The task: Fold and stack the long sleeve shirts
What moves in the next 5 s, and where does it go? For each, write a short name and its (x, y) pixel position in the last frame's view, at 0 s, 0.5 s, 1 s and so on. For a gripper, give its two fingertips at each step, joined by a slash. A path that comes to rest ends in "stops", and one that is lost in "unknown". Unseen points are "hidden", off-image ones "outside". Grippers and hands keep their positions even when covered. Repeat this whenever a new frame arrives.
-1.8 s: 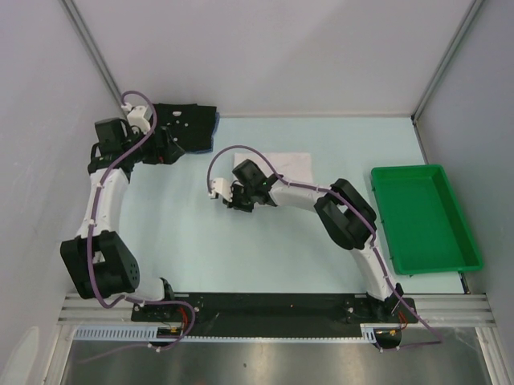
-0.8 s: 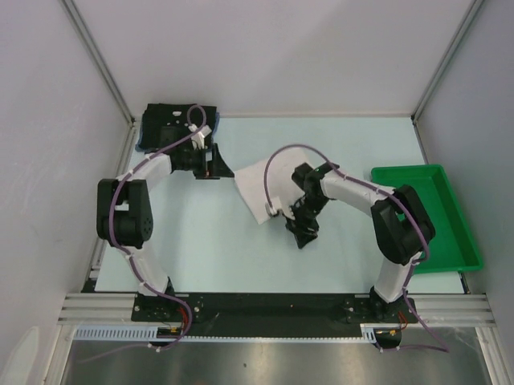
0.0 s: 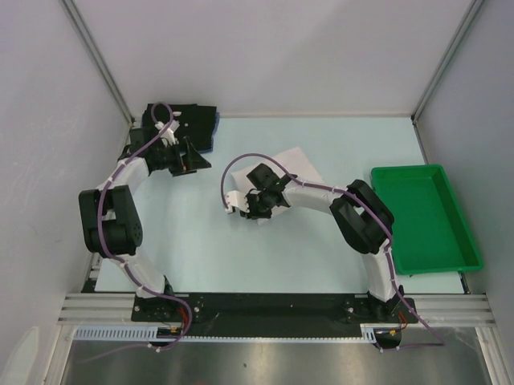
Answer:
white folded shirt: (278, 185) (278, 185) (280, 192) (284, 202) (291, 217) (293, 220) (294, 220) (267, 192) (243, 171) (257, 191) (259, 204)
robot's left gripper: (197, 170)/(210, 165) (196, 172)/(210, 167) (196, 172)/(210, 167) (203, 177)/(218, 173) (248, 203)/(260, 200) (266, 214)/(275, 209) (276, 212)/(279, 210) (263, 196)/(263, 196) (227, 132)/(227, 132) (263, 205)/(264, 206) (277, 194)/(290, 209)
robot's right gripper: (253, 219)/(253, 217) (262, 222)/(261, 216) (267, 229)/(266, 223) (285, 244)/(285, 244) (313, 265)/(307, 256) (295, 208)/(298, 203) (295, 212)/(299, 208) (298, 197)/(310, 196) (305, 179)/(316, 194) (306, 182)/(312, 201) (303, 188)/(310, 206)

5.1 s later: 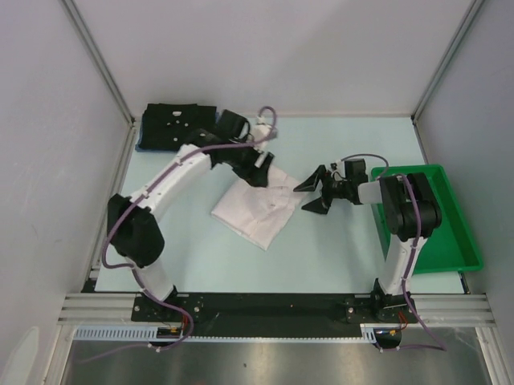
white folded shirt: (259, 205) (259, 196) (274, 201) (270, 204) (271, 209) (274, 211) (275, 211) (275, 211) (275, 209) (273, 205) (273, 205)
robot's left gripper: (255, 174)/(268, 186) (225, 204)/(232, 205) (262, 238)/(270, 242) (224, 164)/(237, 170) (237, 221)/(240, 222) (223, 205)/(232, 206) (235, 209)/(243, 212) (234, 215)/(239, 216) (236, 195)/(236, 195) (232, 198)/(232, 198) (221, 203)/(228, 202)
robot's right gripper: (295, 190)/(302, 207) (287, 184)/(290, 187) (284, 167)/(296, 172) (303, 201)/(316, 206) (303, 191)/(303, 191) (303, 181)/(310, 180) (306, 188)/(312, 185) (307, 196)/(310, 195) (311, 186)/(311, 186) (307, 186)/(307, 186) (317, 184)/(324, 185)

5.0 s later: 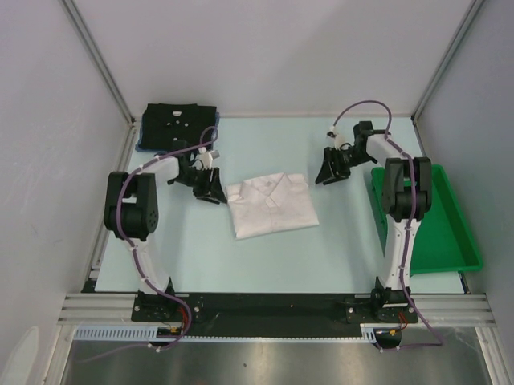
white folded shirt: (273, 205) (273, 205) (271, 193) stops
robot's left gripper: (221, 202)/(228, 202) (230, 202)/(235, 201) (231, 184)/(235, 183) (245, 195)/(255, 198) (262, 222)/(273, 215) (235, 224)/(244, 216) (246, 215)/(257, 211) (227, 210)/(237, 204) (239, 173)/(249, 169) (209, 174)/(222, 168) (179, 178)/(200, 174)
robot's right gripper: (315, 183)/(322, 184) (313, 205)/(317, 207) (309, 195)/(311, 196) (297, 184)/(307, 186) (278, 203)/(288, 213) (295, 200)/(306, 210) (273, 209)/(284, 213) (304, 190)/(313, 198) (289, 168)/(297, 175) (292, 158)/(303, 161) (244, 184)/(247, 180)

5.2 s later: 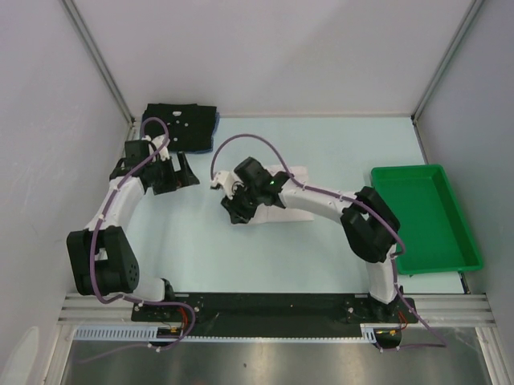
white folded shirt: (271, 195) (271, 195) (271, 195) (271, 193) (271, 191) (259, 175) (241, 151) (222, 123) (215, 117) (212, 115) (192, 115)
robot's left gripper: (176, 188)/(198, 182) (176, 202)/(198, 194) (191, 214)/(209, 204) (222, 209)/(234, 195) (238, 205)/(246, 190) (241, 182)/(241, 182) (225, 135)/(225, 135) (209, 113)/(209, 113) (202, 97)/(202, 97) (199, 96)/(199, 96) (176, 97)/(176, 97)
robot's right gripper: (233, 221)/(236, 215) (232, 227)/(235, 219) (234, 221)/(234, 221) (240, 211)/(240, 211) (238, 209)/(238, 209) (237, 204)/(243, 194) (281, 185)/(296, 179) (282, 187)/(297, 181) (282, 188)/(297, 181) (279, 190)/(293, 183) (276, 192)/(291, 184)

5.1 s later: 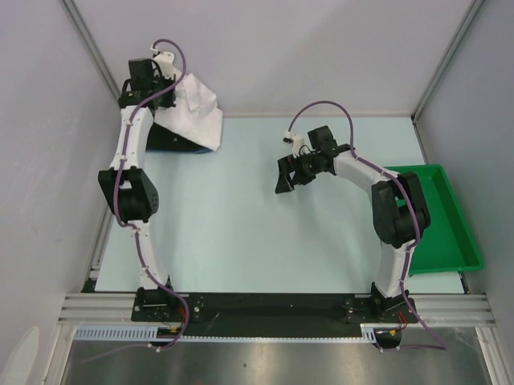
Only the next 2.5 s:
white folded shirt: (190, 115) (183, 123) (179, 123) (176, 123) stops
robot's left gripper: (174, 97)/(174, 97) (158, 114)/(158, 114) (153, 115)/(153, 115) (126, 118)/(149, 116) (132, 104)/(158, 105) (191, 181)/(212, 187)
robot's right gripper: (276, 192)/(291, 184) (277, 193)/(292, 184) (277, 190)/(292, 182) (285, 185)/(301, 178) (314, 159)/(332, 155) (329, 190)/(347, 188)

